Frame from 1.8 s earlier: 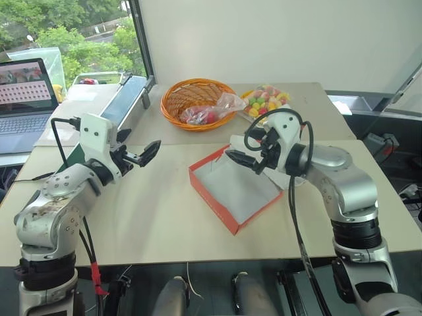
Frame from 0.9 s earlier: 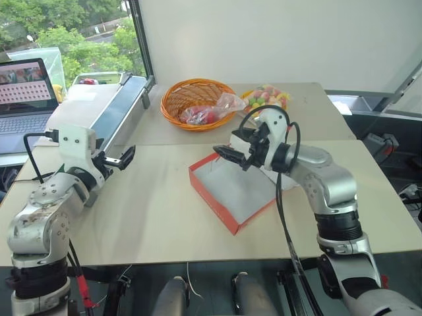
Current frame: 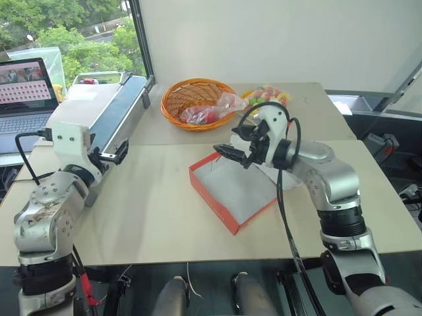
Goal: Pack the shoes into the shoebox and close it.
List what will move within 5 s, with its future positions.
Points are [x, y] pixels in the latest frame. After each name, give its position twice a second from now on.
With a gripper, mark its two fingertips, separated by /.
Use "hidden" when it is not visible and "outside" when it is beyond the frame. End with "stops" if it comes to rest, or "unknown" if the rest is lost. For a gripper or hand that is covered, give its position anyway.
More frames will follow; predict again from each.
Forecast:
white sneaker with brown stripes: hidden [123, 49] [125, 74] [117, 97] [102, 115] [89, 133] [82, 148] [127, 115] [186, 72] [215, 70] [221, 81]
left gripper: [95, 134]/[128, 139] [97, 132]/[130, 138] [93, 133]/[126, 138] [82, 138]/[114, 144] [68, 147]/[96, 152] [58, 153]/[84, 157] [61, 154]/[83, 158] [106, 121]/[119, 126] [161, 82]/[175, 86] [192, 83]/[206, 85] [200, 94]/[214, 97]
right gripper: [213, 146]/[231, 130] [215, 146]/[234, 129] [204, 146]/[221, 128] [192, 153]/[208, 133] [182, 165]/[198, 143] [179, 172]/[194, 149] [185, 171]/[201, 148] [190, 141]/[208, 125] [211, 79]/[225, 76] [228, 48]/[236, 51] [226, 58]/[234, 60]

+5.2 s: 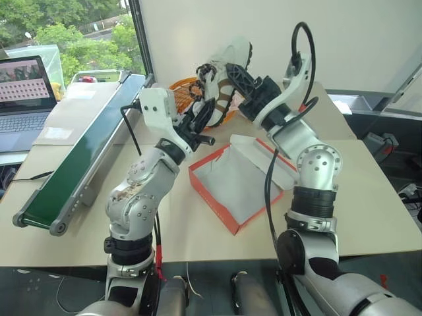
white sneaker with brown stripes: [222, 82] [217, 88] [237, 170] [243, 190] [253, 184] [262, 178] [269, 175] [269, 176] [268, 175] hidden hidden
white sneaker with brown stripes: hidden hidden hidden hidden hidden hidden hidden hidden [80, 72] [123, 84] [115, 100]
red shoebox with hinged lid: [242, 184] [242, 184] [242, 184] [243, 185] [250, 180] [258, 175] [262, 172] stops
left gripper: [200, 96]/[215, 99] [177, 132]/[196, 136] [156, 136]/[173, 140] [158, 138]/[176, 142] [160, 137]/[178, 141] [162, 136]/[181, 140] [150, 134]/[170, 138] [112, 133]/[137, 136] [87, 136]/[117, 139] [82, 144]/[113, 146] [57, 140]/[89, 142]
right gripper: [227, 65]/[235, 66] [224, 71]/[231, 73] [228, 157]/[235, 151] [232, 179]/[240, 172] [237, 170]/[247, 163] [243, 161]/[254, 154] [235, 143]/[248, 128] [210, 144]/[224, 121] [194, 160]/[209, 139] [179, 164]/[195, 144] [169, 172]/[185, 150]

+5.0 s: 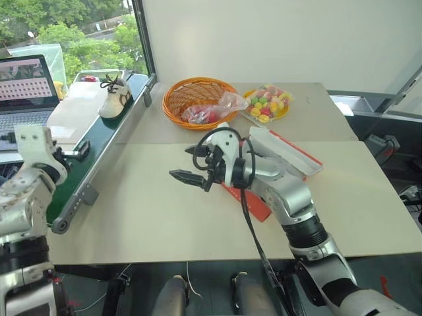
white sneaker with brown stripes: [115, 100] [97, 120] [81, 141] [71, 152] [113, 144] [157, 134] [201, 124] [205, 120] [210, 129] [243, 145] [249, 167]
left gripper: [57, 140]/[89, 142] [59, 140]/[87, 144] [59, 141]/[86, 145] [63, 148]/[76, 154] [104, 142]/[117, 147] [148, 134]/[161, 137] [193, 125]/[204, 128] [199, 120]/[210, 123] [198, 127]/[214, 129] [191, 137]/[207, 137] [191, 136]/[206, 136]
right gripper: [169, 172]/[185, 150] [169, 172]/[185, 149] [172, 172]/[188, 150] [173, 172]/[190, 149] [181, 154]/[198, 136] [189, 132]/[208, 121] [198, 111]/[218, 105] [210, 102]/[223, 100] [216, 109]/[225, 107] [245, 127]/[253, 121] [246, 150]/[254, 143]

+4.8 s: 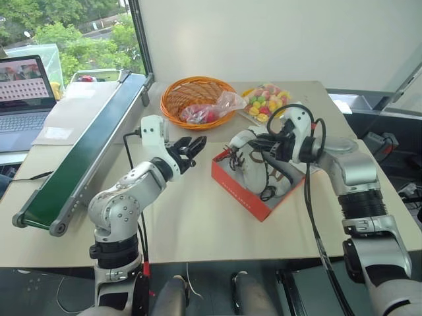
white sneaker with brown stripes: [270, 176] [270, 176] [270, 178] [270, 177] [269, 177] [269, 177] [267, 176] [261, 174] [255, 172] [253, 172] [242, 173]
white sneaker with brown stripes: [250, 161] [248, 176] [248, 184] [246, 184] [246, 184] [246, 184] [245, 183] [238, 180] [231, 178] [229, 177] [217, 179]
red shoebox with hinged lid: [262, 172] [262, 172] [260, 176] [260, 176] [260, 176] [260, 176] [259, 175] [253, 173] [246, 170] [245, 170] [239, 171]
left gripper: [191, 137]/[206, 137] [190, 136]/[205, 136] [183, 134]/[199, 134] [183, 140]/[198, 147] [198, 146]/[210, 157] [214, 151]/[222, 167] [212, 150]/[226, 174] [211, 146]/[225, 172] [209, 144]/[224, 169] [210, 143]/[225, 169] [211, 142]/[227, 167]
right gripper: [248, 143]/[256, 136] [243, 161]/[251, 154] [239, 171]/[248, 161] [230, 157]/[243, 136] [279, 180]/[287, 170] [327, 203]/[332, 203] [306, 185]/[312, 185] [287, 188]/[294, 189] [291, 191]/[298, 190] [285, 178]/[293, 176] [270, 187]/[278, 181]

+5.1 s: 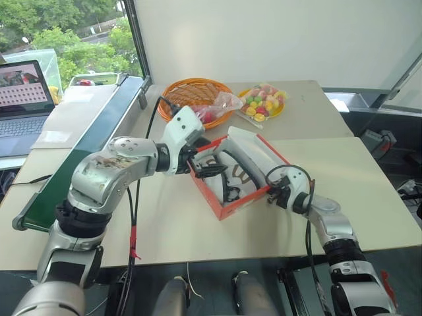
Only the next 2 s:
red shoebox with hinged lid: [237, 172] [239, 171] [246, 155] [229, 171] [225, 175]
left gripper: [212, 142]/[228, 167] [217, 140]/[234, 165] [219, 134]/[236, 159] [219, 131]/[237, 156] [199, 136]/[218, 158]
right gripper: [267, 190]/[275, 184] [270, 186]/[278, 180] [271, 178]/[279, 172] [250, 173]/[257, 172] [222, 159]/[229, 157]

